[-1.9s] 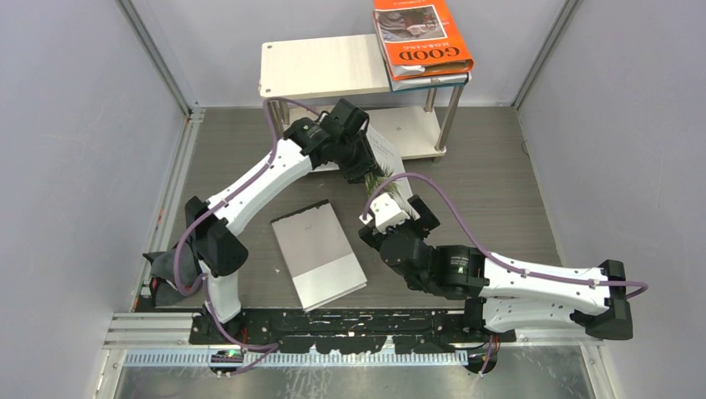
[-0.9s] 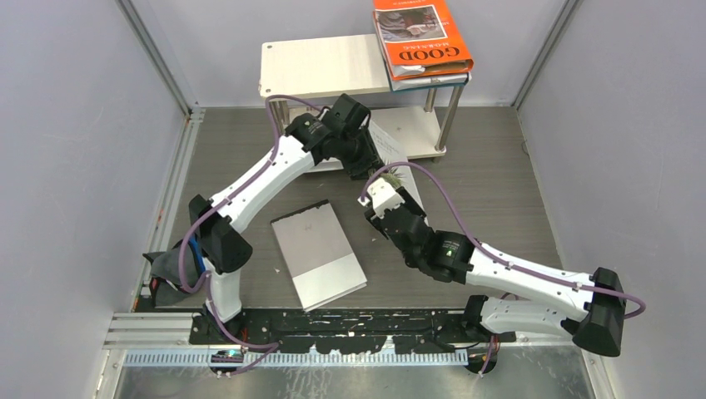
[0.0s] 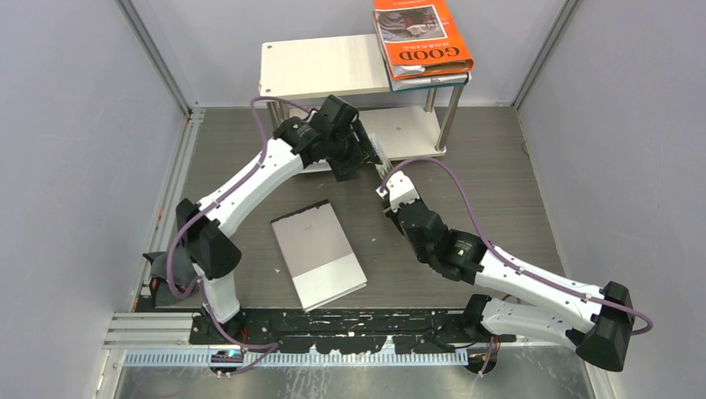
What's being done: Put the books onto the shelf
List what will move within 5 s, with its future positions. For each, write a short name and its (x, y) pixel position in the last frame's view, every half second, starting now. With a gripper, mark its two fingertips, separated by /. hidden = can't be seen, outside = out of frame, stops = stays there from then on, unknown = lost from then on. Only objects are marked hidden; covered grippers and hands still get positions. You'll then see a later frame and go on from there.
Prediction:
white book with palm leaf cover: (386, 172) (392, 159) (399, 143) (407, 132) (413, 127) (424, 122) (431, 119) stops
robot's left gripper: (360, 175)/(380, 162) (336, 167)/(356, 152) (325, 175)/(344, 160) (315, 185)/(334, 171) (308, 191)/(327, 177) stops
robot's right gripper: (398, 203)/(408, 197) (404, 193)/(413, 189) (405, 174)/(415, 170) (407, 152)/(416, 150) (411, 146)/(420, 145) (422, 138)/(435, 137) (428, 132)/(447, 133) (431, 127)/(451, 128) (434, 125)/(456, 126) (438, 125)/(460, 127) (441, 126)/(465, 128)

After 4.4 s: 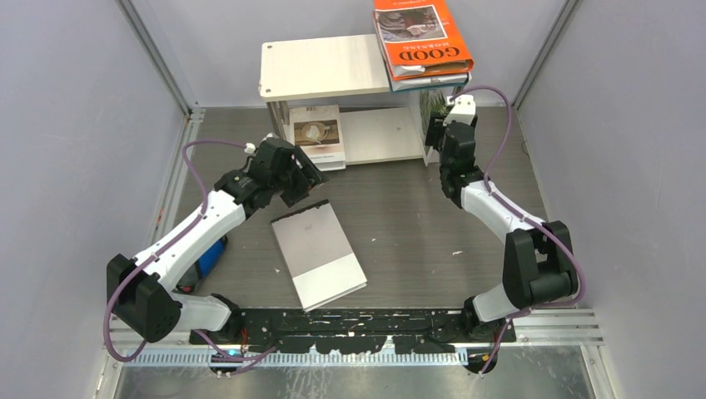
robot's left gripper: (308, 193)/(326, 178) (307, 194)/(325, 179) (305, 194)/(323, 179) (304, 195)/(322, 179) (287, 221)/(305, 204) (278, 251)/(295, 231) (276, 260)/(292, 240) stops
robot's right gripper: (437, 125)/(459, 126) (441, 126)/(464, 128) (438, 127)/(462, 128) (436, 129)/(460, 130) (430, 151)/(456, 150) (392, 200)/(413, 196) (358, 236)/(373, 236) (345, 245)/(358, 247) (342, 247)/(347, 249) (344, 250)/(344, 250) (350, 237)/(350, 237)

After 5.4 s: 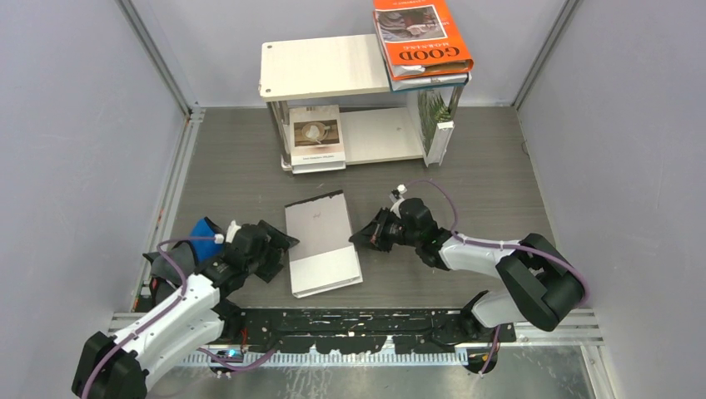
grey and white book: (322, 244) (320, 241) (319, 237) (321, 234) (322, 232) (326, 232) (333, 231) (340, 230) (346, 234) (340, 237) (327, 235)
robot's left gripper: (281, 264)/(295, 240) (288, 253)/(298, 230) (289, 245)/(295, 227) (293, 245)/(299, 229) (292, 239)/(297, 226) (294, 234)/(298, 225) (302, 229)/(306, 221) (313, 221)/(318, 214) (320, 228)/(327, 222) (318, 233)/(325, 226) (299, 229)/(307, 222)
robot's right gripper: (351, 239)/(351, 239) (349, 237)/(349, 237) (349, 233)/(349, 233) (349, 230)/(349, 230) (350, 228)/(350, 228) (354, 232)/(357, 236) (357, 235)/(363, 241) (361, 235)/(367, 241) (364, 241)/(376, 249) (370, 238)/(384, 244) (380, 230)/(399, 229)

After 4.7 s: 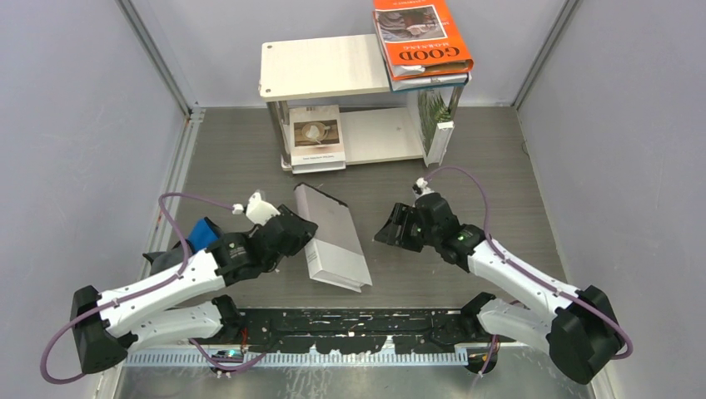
grey and white book: (332, 237) (323, 233) (327, 229) (327, 228) (328, 228) (327, 229) (324, 229) (322, 228) (331, 223) (357, 200) (389, 174)
robot's left gripper: (306, 232)/(314, 225) (300, 226)/(308, 220) (306, 221)/(314, 214) (307, 221)/(316, 214) (310, 224)/(319, 218) (311, 226)/(320, 220) (311, 226)/(320, 220) (301, 227)/(321, 211) (281, 220)/(300, 202) (271, 222)/(290, 202) (271, 223)/(289, 205)
robot's right gripper: (376, 238)/(392, 242) (378, 228)/(397, 220) (361, 253)/(379, 235) (341, 283)/(359, 258) (326, 286)/(350, 256) (323, 272)/(347, 245) (330, 265)/(340, 253) (336, 262)/(346, 251) (348, 255)/(359, 245) (369, 237)/(381, 229) (401, 205)/(415, 200)

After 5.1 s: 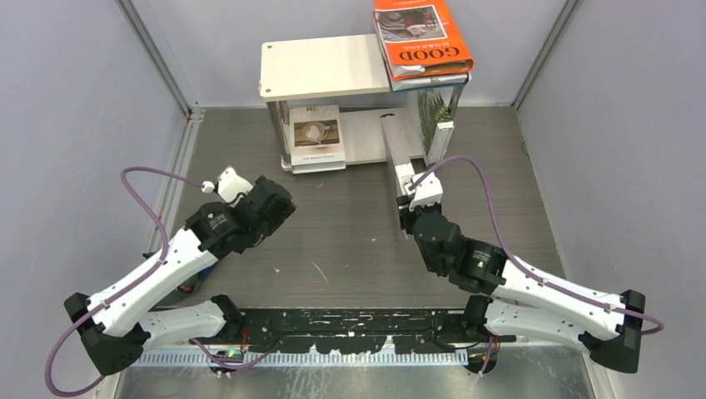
grey and white book: (398, 168) (404, 155) (399, 166) (400, 154) (401, 141) (403, 129) (405, 120) (408, 117) stops
robot's left gripper: (270, 221)/(289, 203) (258, 213)/(277, 195) (262, 215)/(281, 197) (263, 215)/(282, 197) (261, 216)/(280, 198) (256, 211)/(276, 193) (256, 209)/(275, 191) (258, 210)/(276, 192) stops
robot's right gripper: (404, 197)/(418, 193) (405, 163)/(418, 161) (406, 172)/(419, 169) (404, 165)/(417, 162) (405, 148)/(418, 146) (408, 136)/(420, 134) (409, 130)/(421, 129) (412, 125)/(425, 124) (415, 125)/(433, 124) (419, 121)/(437, 120) (424, 115)/(443, 115)

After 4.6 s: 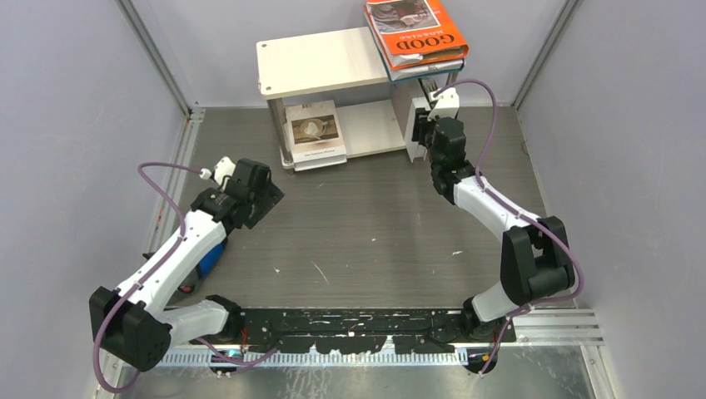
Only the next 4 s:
robot's left gripper: (260, 213)/(278, 195) (260, 214)/(277, 195) (259, 214)/(277, 196) (261, 218)/(278, 200) (261, 218)/(278, 200) (260, 217)/(277, 199) (259, 218)/(277, 199) (259, 216)/(276, 198) (247, 193)/(270, 177)
robot's right gripper: (420, 119)/(439, 118) (425, 114)/(444, 113) (437, 112)/(454, 112) (441, 132)/(441, 132) (430, 139)/(430, 139) (426, 130)/(426, 130) (425, 124)/(425, 124) (426, 124)/(427, 124) (442, 144)/(469, 151)

